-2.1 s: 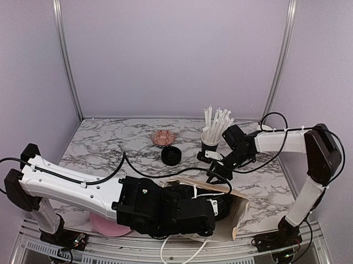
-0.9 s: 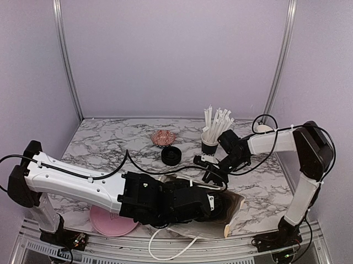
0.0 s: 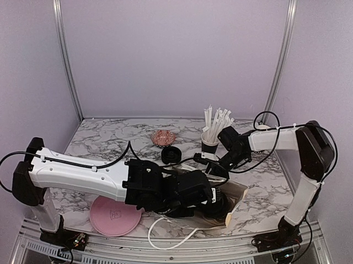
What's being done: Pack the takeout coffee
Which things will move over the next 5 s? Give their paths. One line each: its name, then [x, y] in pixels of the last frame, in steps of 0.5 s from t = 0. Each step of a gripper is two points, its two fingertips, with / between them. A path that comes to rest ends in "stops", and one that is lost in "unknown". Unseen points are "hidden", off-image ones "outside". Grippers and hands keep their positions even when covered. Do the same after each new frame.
brown paper bag: [203, 200] [207, 201] [208, 201] [212, 196] [216, 192] [217, 191] [212, 193] [209, 195] [210, 195] [205, 197] [202, 199]
black-lidded coffee cup: [215, 205] [215, 208] [216, 210] [218, 203] [222, 199] [224, 199] [221, 202] [218, 204] [218, 206] [215, 210] hidden
robot's left gripper: [187, 184]/[188, 205] [189, 189]/[191, 210] [188, 193]/[193, 213] [191, 188]/[197, 207] [196, 185]/[202, 203] [205, 183]/[211, 201] [201, 184]/[209, 201] [187, 193]/[197, 209] [189, 192]/[198, 208] [182, 190]/[195, 214] [185, 184]/[197, 207]
robot's right gripper: [204, 186]/[204, 178] [220, 171]/[220, 162] [230, 166]/[231, 158] [233, 167]/[234, 160] [233, 168]/[233, 161] [233, 169]/[233, 162] [233, 169]/[233, 163] [231, 170]/[231, 165] [231, 171]/[231, 165] [232, 171]/[232, 165] [233, 160]/[233, 154]

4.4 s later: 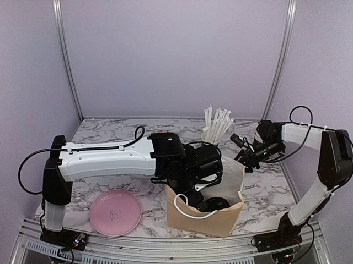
brown paper bag: [206, 197] [202, 199] [199, 201] [196, 197] [195, 197] [195, 197] [195, 197] [197, 187] [197, 175] [196, 176] [198, 178]
black-lidded coffee cup: [215, 210] hidden hidden [202, 214] [202, 214] [202, 214] [202, 214] [206, 201] [207, 185] stops
black-lidded coffee cup: hidden hidden hidden [183, 197] [183, 197] [183, 197] [183, 197] [181, 191] [181, 181] stops
robot's left gripper: [183, 190]/[196, 214] [184, 185]/[196, 209] [187, 178]/[200, 201] [188, 159]/[204, 183] [169, 131]/[192, 154] [143, 110]/[170, 124] [134, 108]/[163, 119] [125, 110]/[153, 121] [119, 114]/[147, 125] [124, 123]/[149, 138] [165, 135]/[182, 158]
robot's right gripper: [232, 171]/[232, 165] [233, 163]/[233, 157] [235, 153]/[234, 147] [230, 142]/[225, 131] [219, 161]/[213, 147] [212, 172]/[208, 153] [206, 165]/[206, 155] [199, 155]/[199, 155] [195, 151]/[195, 145] [198, 160]/[195, 150] [200, 163]/[197, 154]

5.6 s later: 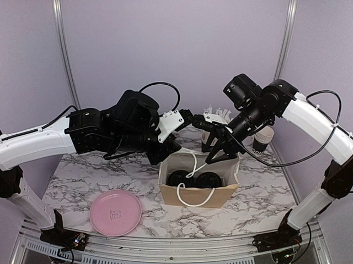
brown paper bag: [199, 179] [200, 180] [202, 204] [199, 197] [194, 176] [196, 174] stops
black-lidded coffee cup: [208, 184] [208, 183] [212, 202] [208, 196] [203, 182] hidden hidden hidden hidden hidden hidden
black-lidded coffee cup: [181, 183] [181, 184] [182, 202] [179, 200] [176, 185] hidden hidden hidden hidden hidden hidden
white wrapped straw: [215, 130] [215, 130] [215, 130] [215, 130] [215, 130] [215, 130] [215, 125] [219, 105] [213, 112] [190, 140] hidden
robot's left gripper: [175, 141]/[180, 150] [184, 164]/[184, 164] [185, 204]/[185, 204] [180, 188]/[180, 188] [171, 148]/[179, 156] [165, 139]/[182, 154] [160, 134]/[180, 150] [149, 116]/[170, 130] [128, 104]/[152, 115] [120, 108]/[143, 119] [118, 110]/[142, 120]
robot's right gripper: [207, 162]/[204, 153] [228, 129]/[228, 121] [227, 127]/[228, 120] [225, 126]/[226, 120] [223, 119]/[226, 113] [215, 126]/[217, 122] [217, 113]/[217, 113] [234, 79]/[234, 79] [235, 94]/[235, 94] [197, 123]/[195, 117] [215, 99]/[217, 95]

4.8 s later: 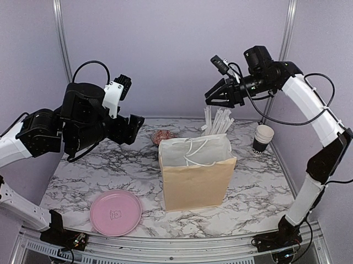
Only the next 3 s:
white wrapped straw: [210, 128] [210, 128] [209, 128] [213, 103] [201, 97] [186, 132] [180, 161]
robot's left gripper: [119, 110]/[143, 120] [119, 111]/[143, 122] [121, 119]/[144, 129] [121, 119]/[144, 129] [122, 117]/[145, 128] [116, 116]/[140, 126] [101, 109]/[128, 117]
robot's right gripper: [206, 103]/[206, 98] [207, 106]/[211, 103] [206, 108]/[206, 108] [214, 89]/[214, 89] [227, 57]/[227, 57] [194, 89]/[193, 88] [224, 98]/[231, 88]

